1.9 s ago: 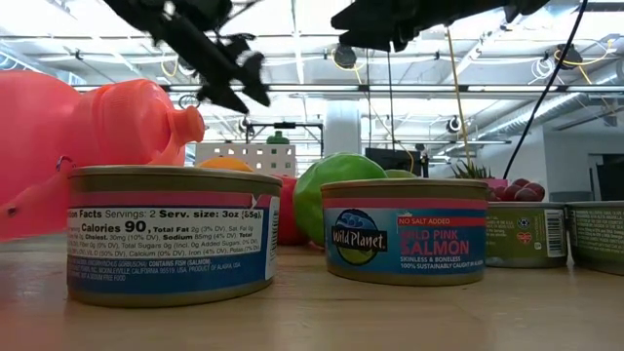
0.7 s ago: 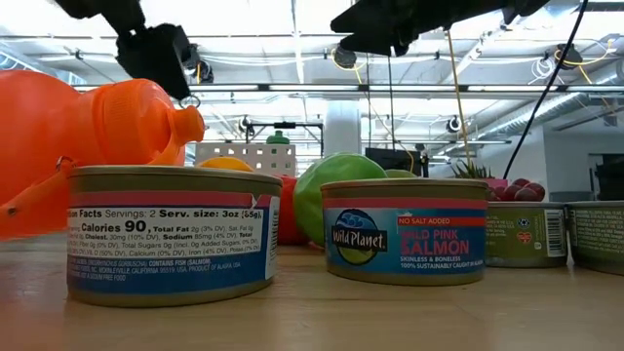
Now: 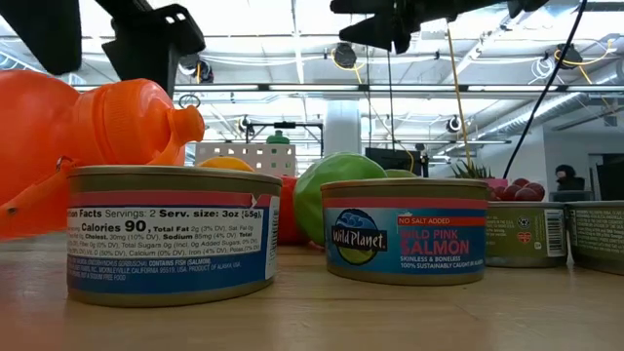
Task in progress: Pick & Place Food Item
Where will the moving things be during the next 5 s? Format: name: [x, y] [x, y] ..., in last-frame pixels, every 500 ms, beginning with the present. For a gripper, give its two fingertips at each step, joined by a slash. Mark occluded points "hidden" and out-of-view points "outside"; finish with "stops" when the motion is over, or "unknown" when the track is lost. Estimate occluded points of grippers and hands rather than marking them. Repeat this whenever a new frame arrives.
orange water bottle: [83, 151] [83, 151] [83, 151] [85, 155] [97, 116] [116, 48] [172, 24] [217, 75] [242, 117] [253, 141] [260, 156]
robot's left gripper: [162, 125]/[73, 76] [176, 125]/[99, 88] [180, 143]/[105, 115] [179, 168]/[113, 149] [170, 169]/[133, 157] outside outside [221, 38]/[226, 25] [253, 100]/[258, 90] [262, 127]/[268, 121] [262, 142]/[270, 135]
robot's right gripper: [328, 12]/[337, 38] outside/[340, 19] outside/[355, 15] outside/[356, 9] outside/[356, 8] outside/[356, 9] outside/[356, 9] outside/[354, 17] [336, 9]/[347, 40] [336, 11]/[347, 41] [337, 15]/[348, 44]

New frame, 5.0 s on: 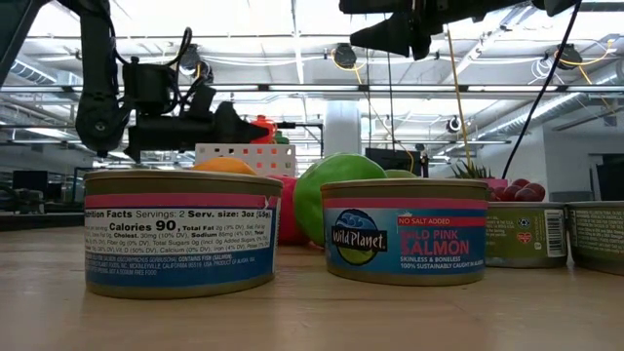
green apple: [342, 201] [342, 201] [342, 201] [342, 201] [342, 201] [346, 201] [357, 194] [336, 115] [302, 34] [300, 12] [299, 3]
yellow-green pear: [398, 206] [398, 206] [398, 206] [398, 206] [398, 206] [402, 206] [414, 206] stops
robot's left gripper: [262, 143]/[270, 135] [257, 140]/[270, 128] [252, 105]/[263, 89] [235, 91]/[232, 55] [231, 103]/[224, 64] [230, 102]/[224, 62] [230, 102]/[224, 63] [224, 86]/[201, 37] [248, 41]/outside [293, 63]/outside [302, 19]/outside
robot's right gripper: [337, 15]/[348, 44] [337, 17]/[348, 46] [339, 28]/[351, 56] [340, 15]/[341, 58] [312, 98]/[316, 121] [333, 188]/[349, 188] [348, 193]/[357, 195] [325, 95]/[330, 108] outside/[288, 4] outside outside

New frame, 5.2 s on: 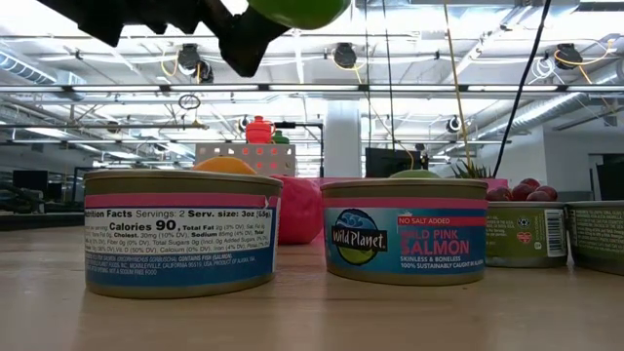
green apple: [298, 0] [302, 0] hidden hidden [335, 0] [336, 0] [338, 0] hidden hidden hidden [355, 82]
robot's left gripper: [308, 14]/outside outside outside outside outside outside outside outside [333, 9]/outside [332, 61]/[307, 1] [313, 27]/outside
robot's right gripper: outside outside outside outside outside outside outside outside outside outside [355, 75]/[355, 75]

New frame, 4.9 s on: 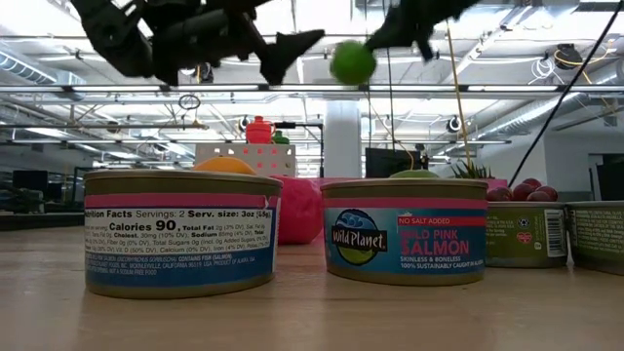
green apple: [353, 63] [363, 156] [388, 173] hidden hidden hidden hidden hidden hidden hidden hidden
yellow-green pear: [414, 206] [414, 206] [414, 206] [414, 206] [414, 206] [414, 206] [414, 206] [414, 206] [414, 206] [416, 206] [402, 177]
robot's left gripper: [322, 30]/outside [280, 54]/[287, 31] [277, 59]/[285, 39] [275, 78]/[283, 59] stops
robot's right gripper: [363, 54]/[363, 54] [368, 140]/[368, 140] [390, 159]/[390, 159] [402, 183]/[403, 183] [400, 190]/[401, 190] [396, 184]/[402, 185] [366, 116]/[372, 130] [380, 109]/[376, 125] [392, 129]/[386, 142] [422, 196]/[401, 190] [437, 208]/[419, 202]

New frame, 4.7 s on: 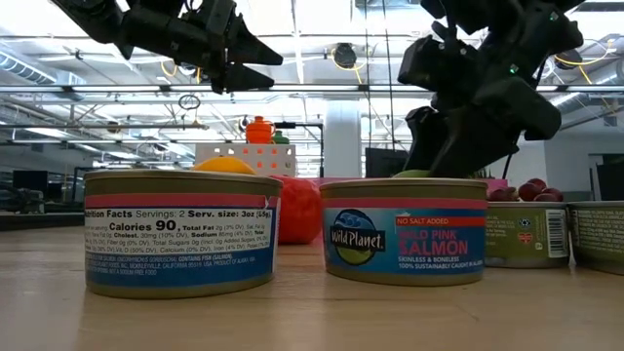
yellow-green pear: [416, 206] [392, 157] [368, 109] [365, 60] [372, 24] [372, 15] [372, 16] [370, 19] [356, 38] [336, 76] [343, 124]
robot's left gripper: [275, 82]/[283, 61] [275, 82]/[283, 61] [276, 82]/[283, 60] [281, 62]/[286, 38] [316, 40]/[322, 5] [348, 51]/[360, 21] [350, 39]/[357, 22] [352, 36]/[354, 32] [331, 47]/[331, 47] [317, 65]/[317, 65] [310, 132]/[310, 132]
robot's right gripper: [428, 201]/[408, 194] [438, 214]/[423, 208] [377, 108]/[371, 109] [371, 35]/[382, 37] [378, 9]/[388, 13] [375, 5]/[386, 9] [375, 7]/[385, 11] [374, 9]/[384, 12] [374, 40]/[388, 40] [377, 50]/[395, 48] [383, 72]/[400, 66]

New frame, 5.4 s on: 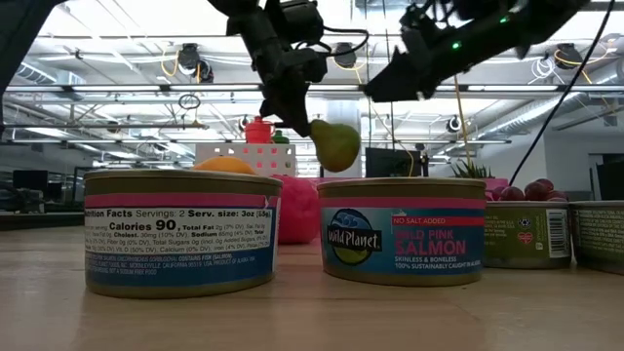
yellow-green pear: [335, 145] [343, 149] [351, 153] [359, 157] [401, 159] [412, 169] [409, 186] hidden hidden hidden hidden
robot's left gripper: [306, 134]/[306, 134] [311, 130]/[311, 130] [313, 129]/[313, 128] [311, 64]/[312, 61] [294, 46]/[295, 44] [289, 49]/[289, 47] [287, 54]/[287, 51] [285, 58]/[286, 55] stops
robot's right gripper: [362, 95]/[370, 101] [330, 119]/[333, 116] [327, 139]/[328, 135] [342, 148]/[344, 145] [394, 141]/[400, 140] [398, 157]/[405, 157] [398, 181]/[405, 180] [393, 175]/[408, 173] [386, 110]/[392, 117] [495, 124]/[454, 141] [541, 208]/[503, 204]

